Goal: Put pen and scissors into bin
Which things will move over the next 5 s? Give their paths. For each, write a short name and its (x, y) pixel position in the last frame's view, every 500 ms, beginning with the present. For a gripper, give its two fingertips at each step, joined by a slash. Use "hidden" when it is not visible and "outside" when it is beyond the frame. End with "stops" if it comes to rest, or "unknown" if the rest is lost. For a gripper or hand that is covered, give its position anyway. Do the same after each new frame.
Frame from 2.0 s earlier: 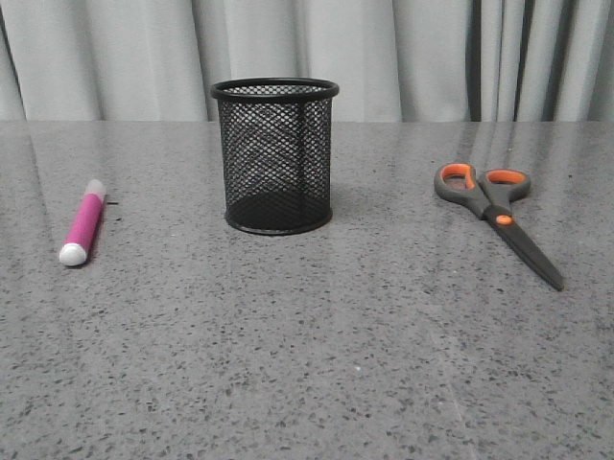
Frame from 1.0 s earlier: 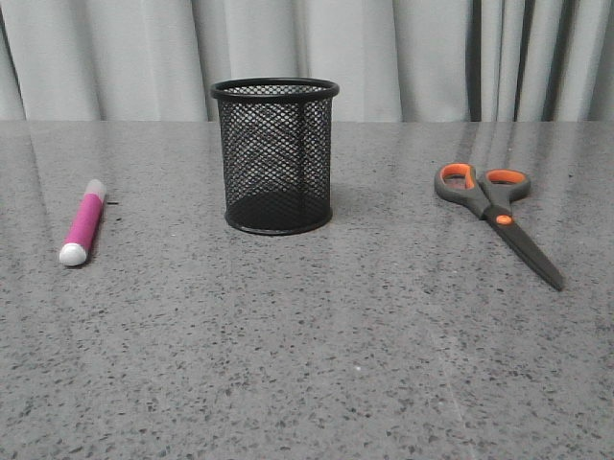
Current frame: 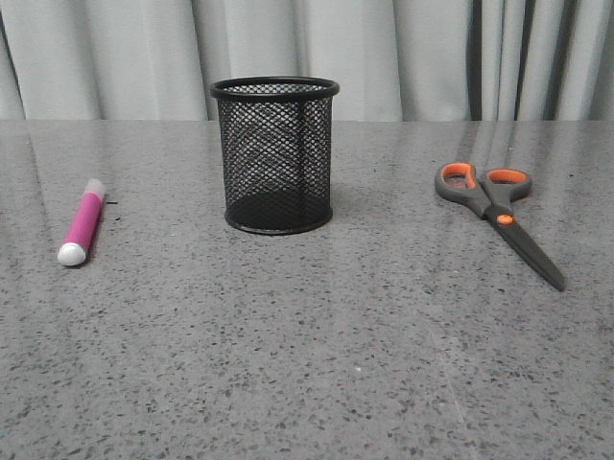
pink pen: (83, 222) (83, 222) (83, 222) (83, 222) (86, 223) (81, 219) (119, 153) (252, 4) (290, 36) (279, 136) (279, 136)
robot's left gripper: outside outside outside (108, 145)/(145, 132) (141, 208)/(175, 206) (154, 229)/(176, 231) (185, 142)/(193, 143) (326, 4)/(336, 4) (352, 45)/(362, 45) (336, 59)/(384, 57) outside
robot's right gripper: outside outside outside outside outside outside outside outside outside outside (600, 72)/outside

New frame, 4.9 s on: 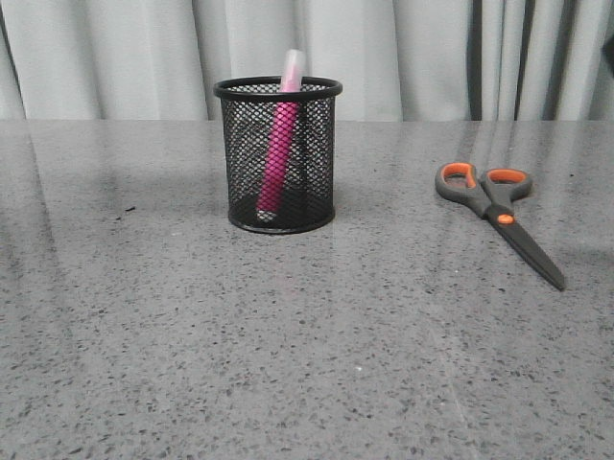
pink pen: (279, 136) (279, 136) (279, 136) (279, 136) (279, 136) (279, 136) (279, 136) (279, 136) (279, 136) (279, 136) (252, 131)
grey and orange scissors: (498, 211) (498, 211) (498, 211) (500, 210) (514, 196) (494, 99) (388, 18) (294, 11) (276, 34) (284, 57) (240, 85)
robot's right gripper: outside (512, 131)/(576, 135) (471, 204)/(534, 203) (466, 212)/(524, 211) (485, 212)/(509, 211) (498, 114)/(523, 116) outside outside (281, 5)/(303, 7) (290, 34)/(313, 35) (284, 27)/(317, 29)

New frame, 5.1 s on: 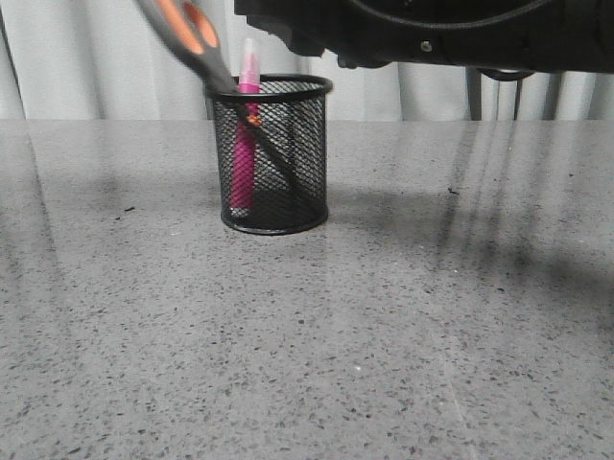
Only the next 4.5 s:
pink pen: (246, 129) (261, 133) stops
robot's right gripper: (283, 24)/(316, 25) outside outside outside outside outside outside outside outside outside

